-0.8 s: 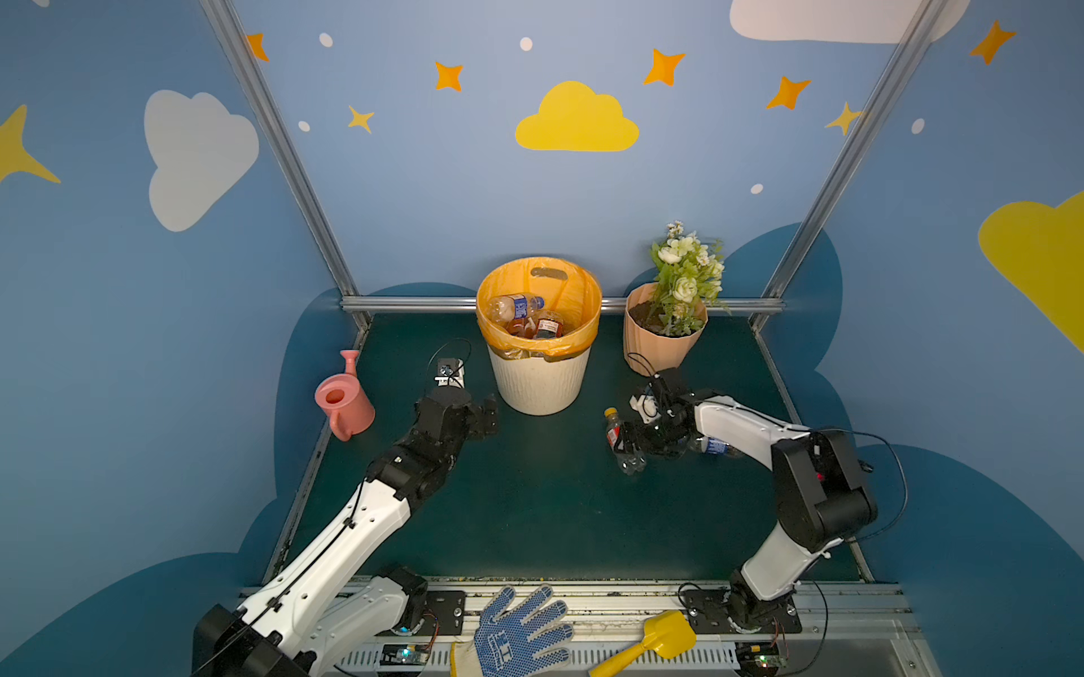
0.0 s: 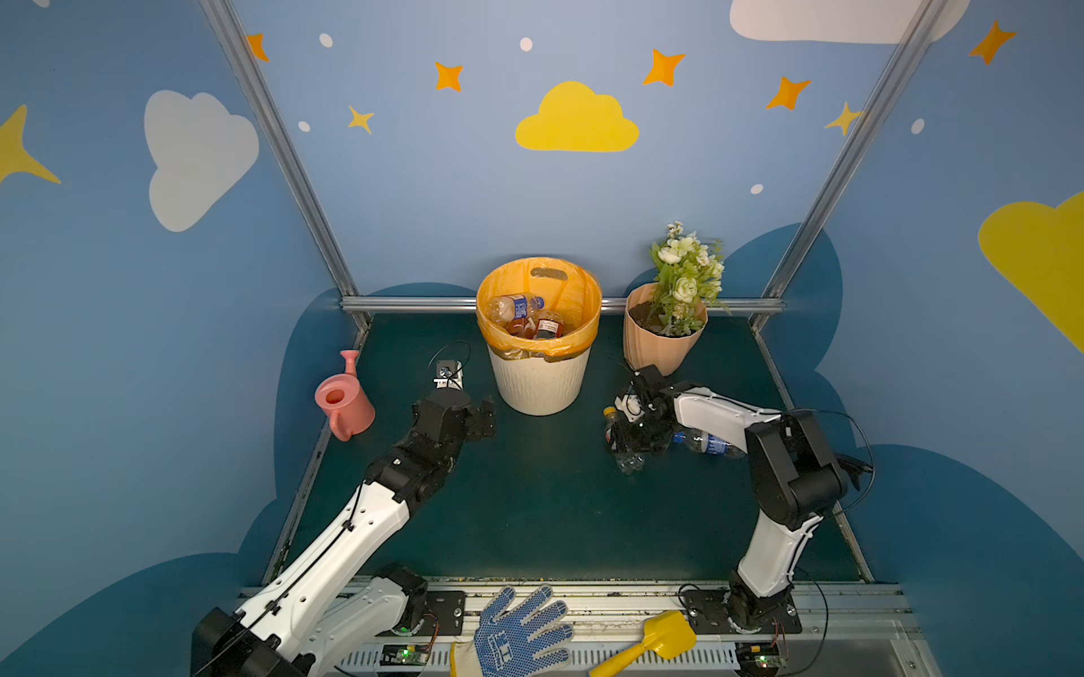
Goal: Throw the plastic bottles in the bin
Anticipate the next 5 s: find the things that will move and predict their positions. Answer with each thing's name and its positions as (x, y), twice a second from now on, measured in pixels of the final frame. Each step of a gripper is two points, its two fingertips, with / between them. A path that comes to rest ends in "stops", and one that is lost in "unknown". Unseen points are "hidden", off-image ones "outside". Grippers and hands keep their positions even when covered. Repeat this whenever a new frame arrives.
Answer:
red-label bottle with yellow cap: (623, 442) (623, 416) (667, 332) (634, 288) (550, 291) (536, 309) stops
robot's right gripper: (610, 452)/(629, 451) (611, 425)/(628, 425) (645, 351)/(662, 350) (660, 258)/(675, 257) (560, 272)/(582, 274) (677, 272)/(710, 272) (710, 388)/(738, 415) (719, 426)/(740, 460) (711, 431)/(729, 467) (705, 419)/(721, 453) (698, 419)/(710, 440)

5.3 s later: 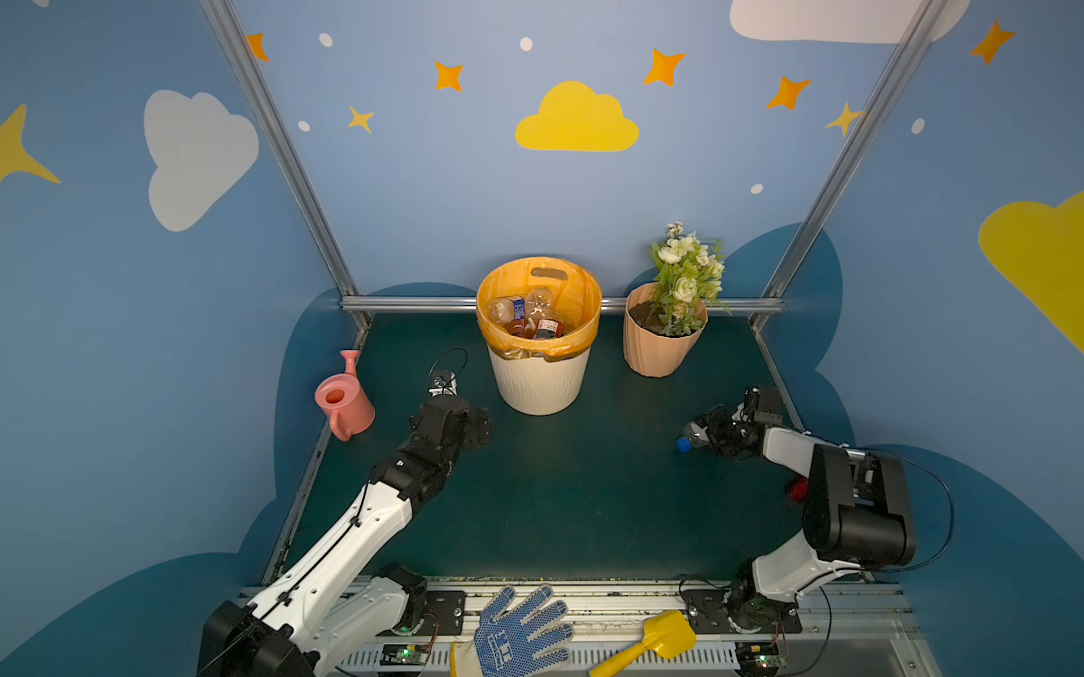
blue-label bottle with blue cap: (711, 430) (713, 411) (747, 349) (684, 333) (621, 317) (571, 305) stops
robot's left gripper: (436, 412)/(482, 412) (436, 414)/(481, 413) (432, 414)/(478, 413) (431, 417)/(477, 415) (431, 419)/(477, 417) (426, 420)/(473, 417) (415, 420)/(461, 413) (405, 425)/(451, 414) (377, 441)/(420, 425) (392, 423)/(433, 413) (399, 417)/(439, 409)
robot's right gripper: (696, 420)/(705, 436) (702, 402)/(711, 416) (735, 340)/(743, 351) (686, 250)/(699, 251) (558, 257)/(587, 245) (636, 244)/(685, 229) (687, 414)/(727, 412) stops

